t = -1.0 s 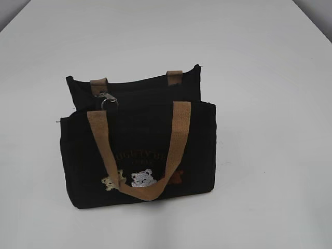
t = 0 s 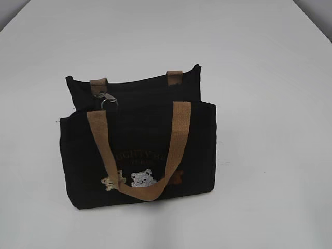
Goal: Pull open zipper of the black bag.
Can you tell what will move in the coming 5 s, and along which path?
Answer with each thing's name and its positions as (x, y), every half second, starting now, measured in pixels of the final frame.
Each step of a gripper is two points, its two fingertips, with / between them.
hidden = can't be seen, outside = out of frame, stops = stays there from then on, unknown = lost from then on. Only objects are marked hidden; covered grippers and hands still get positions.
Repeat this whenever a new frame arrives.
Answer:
black tote bag with tan handles: (139, 141) (139, 141) (139, 141) (139, 141) (141, 141) (139, 140) (140, 140) (142, 138) (145, 136) stops
metal zipper pull with ring: (109, 101) (109, 101) (109, 101) (110, 100) (112, 98) (109, 100) (111, 99) (115, 98) (119, 97) (123, 97) (132, 97)
robot's left gripper: outside outside (32, 94)/(51, 75) (86, 98)/(103, 85) (98, 94)/(99, 94) (97, 80)/(97, 80) (78, 94)/(99, 85) (102, 100)/(105, 100) (103, 93)/(103, 93) stops
robot's right gripper: outside outside outside (243, 88)/(261, 61) (132, 84)/(147, 59) (120, 86)/(128, 69) (120, 91)/(128, 75) (119, 92)/(126, 75) (111, 89)/(117, 70) (118, 101)/(122, 85) (129, 99)/(129, 98)

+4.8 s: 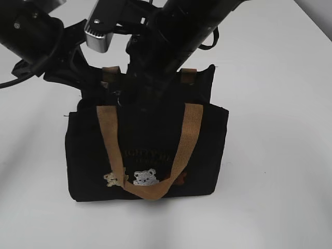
metal zipper pull with ring: (125, 98) (144, 96) (197, 84) hidden hidden hidden hidden hidden hidden hidden hidden
robot's left gripper: (102, 91)/(102, 91) (100, 92)/(100, 92) (100, 90)/(100, 90) (98, 91)/(99, 91) (53, 73)/(75, 70) outside outside stops
robot's right gripper: (125, 103)/(127, 94) (145, 94)/(145, 94) (207, 80)/(207, 80) (243, 77)/(243, 77) (238, 79)/(263, 72) outside outside stops

